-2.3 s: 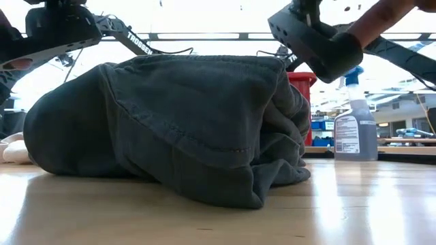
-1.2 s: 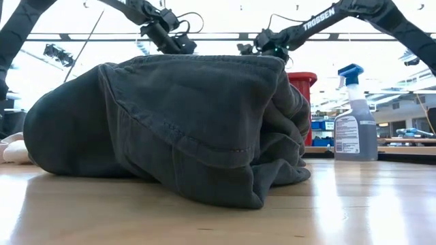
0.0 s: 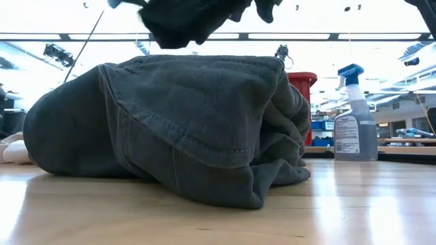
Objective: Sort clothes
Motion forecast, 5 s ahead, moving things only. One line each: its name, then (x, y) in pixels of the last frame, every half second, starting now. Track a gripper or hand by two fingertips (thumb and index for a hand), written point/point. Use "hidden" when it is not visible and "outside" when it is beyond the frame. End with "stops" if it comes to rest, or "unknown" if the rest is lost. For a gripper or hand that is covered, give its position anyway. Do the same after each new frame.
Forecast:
black garment: (199, 10) (177, 33) (156, 57) (147, 59) stops
left gripper: (163, 14)/(169, 11) (140, 28)/(146, 24) (117, 42)/(124, 38) (118, 47)/(135, 39) (130, 51)/(153, 40) (145, 52)/(168, 43) (155, 51)/(179, 43) (169, 54)/(189, 43) (172, 54)/(191, 44) (172, 54)/(191, 44) (163, 56)/(183, 46)
right gripper: (240, 5)/(247, 7) (225, 20)/(232, 22) (211, 35)/(218, 38) (207, 38)/(220, 44) (202, 37)/(222, 46) (198, 36)/(218, 46) (202, 37)/(220, 49) (220, 56)/(237, 68) (230, 88)/(247, 98) (238, 112)/(253, 119) (244, 125)/(256, 131)
hand on the right: outside outside outside outside outside outside outside outside outside (308, 0)/(323, 61) (296, 2)/(328, 78)

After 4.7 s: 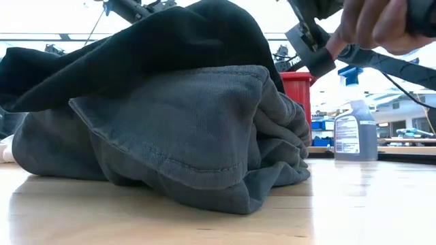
left gripper: (172, 54)/(191, 44) (157, 58)/(178, 48) (157, 58)/(178, 48) (157, 58)/(178, 48) (157, 58)/(178, 48) (157, 58)/(178, 48) (159, 59)/(180, 50) (172, 57)/(187, 48) (173, 57)/(181, 52) (174, 59)/(181, 54) outside
right gripper: (241, 119)/(255, 125) (245, 129)/(258, 135) (245, 126)/(258, 131) (244, 123)/(258, 128) (243, 120)/(258, 125) (228, 120)/(242, 125) (230, 124)/(243, 128) (237, 120)/(244, 122) (233, 106)/(238, 109) (230, 90)/(236, 93) outside
hand on the right: (308, 0)/(323, 61) (289, 4)/(331, 88) (306, 3)/(346, 79) (324, 1)/(360, 69) (346, 0)/(381, 72) (298, 0)/(330, 81) (286, 5)/(327, 94) (286, 0)/(307, 54) outside outside outside

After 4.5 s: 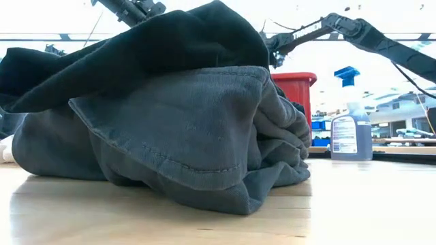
light gray garment: hidden hidden hidden (150, 10) (149, 39) (150, 43) stops
left gripper: (174, 59)/(181, 54) outside outside outside (126, 35)/(133, 33) (103, 43)/(124, 38) (89, 53)/(113, 44) (107, 57)/(128, 47) (110, 58)/(131, 48) (110, 58)/(131, 48) (105, 55)/(125, 44)
right gripper: (230, 90)/(236, 93) outside outside outside (227, 37)/(234, 39) (261, 76)/(279, 85) (273, 88)/(295, 98) (252, 74)/(275, 84) (245, 69)/(268, 81) (241, 67)/(264, 80) (214, 42)/(231, 57)

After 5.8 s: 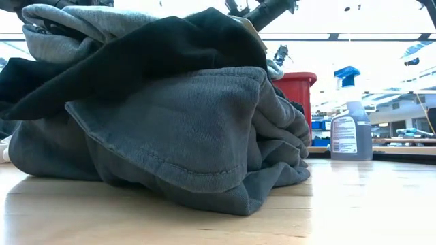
left gripper: (104, 54)/(124, 44) (114, 54)/(134, 44) (134, 56)/(152, 46) (159, 60)/(176, 49) (180, 63)/(195, 52) (180, 63)/(195, 52) (180, 63)/(195, 52) (177, 63)/(192, 52) (173, 68)/(188, 58) (157, 82)/(172, 75) (143, 93)/(158, 89)
right gripper: (211, 42)/(228, 59) (206, 36)/(220, 52) (209, 43)/(222, 57) (218, 57)/(230, 70) (225, 69)/(238, 81) (229, 72)/(241, 84) (218, 53)/(232, 67) (228, 102)/(241, 110) (238, 119)/(252, 125) (242, 125)/(258, 131) (244, 128)/(262, 134)
hand on the right: outside outside outside outside outside outside outside (305, 0)/(326, 12) (296, 3)/(330, 62) (313, 8)/(369, 110) (325, 10)/(382, 131)

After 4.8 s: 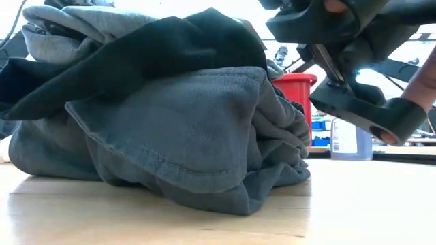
left gripper: (143, 93)/(158, 88) (143, 95)/(158, 90) (143, 95)/(158, 91) (144, 95)/(158, 91) (145, 95)/(159, 91) (146, 95)/(159, 91) (166, 85)/(175, 81) (177, 75)/(183, 71) (177, 67)/(184, 63) (164, 84)/(171, 80) (155, 94)/(162, 90)
right gripper: (244, 128)/(262, 133) (244, 129)/(262, 134) (246, 131)/(262, 135) (248, 132)/(261, 135) (248, 130)/(257, 134) (248, 129)/(253, 132) (249, 115)/(254, 118) (250, 92)/(256, 95) (247, 78)/(252, 80) (243, 73)/(249, 76) (241, 72)/(246, 75)
hand on the right: (330, 7)/(387, 137) (318, 14)/(375, 121) (309, 31)/(372, 122) (320, 49)/(381, 130) (358, 59)/(402, 130) (396, 69)/(422, 131) (417, 14)/(432, 67) outside outside outside outside

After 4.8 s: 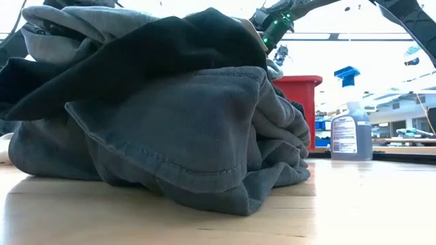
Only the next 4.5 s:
black garment: (142, 65) (142, 65) (142, 65) (142, 65) (142, 65) (142, 65) (140, 67) (133, 76) stops
light gray garment: (149, 43) (149, 43) (149, 43) (149, 43) (149, 43) (149, 43) (145, 47) (133, 59) (134, 61) (138, 57)
blue plaid garment: hidden hidden hidden hidden (199, 8) (167, 2) (150, 6) (146, 21) (156, 31) (167, 34)
left gripper: (154, 94)/(161, 90) (157, 95)/(163, 91) outside outside outside outside outside (131, 26)/(139, 23) (139, 30)/(154, 26) (150, 32)/(169, 26)
right gripper: (243, 73)/(248, 76) (238, 69)/(244, 72) outside outside outside outside outside (259, 27)/(270, 30) (268, 34)/(289, 37) (271, 30)/(303, 33)

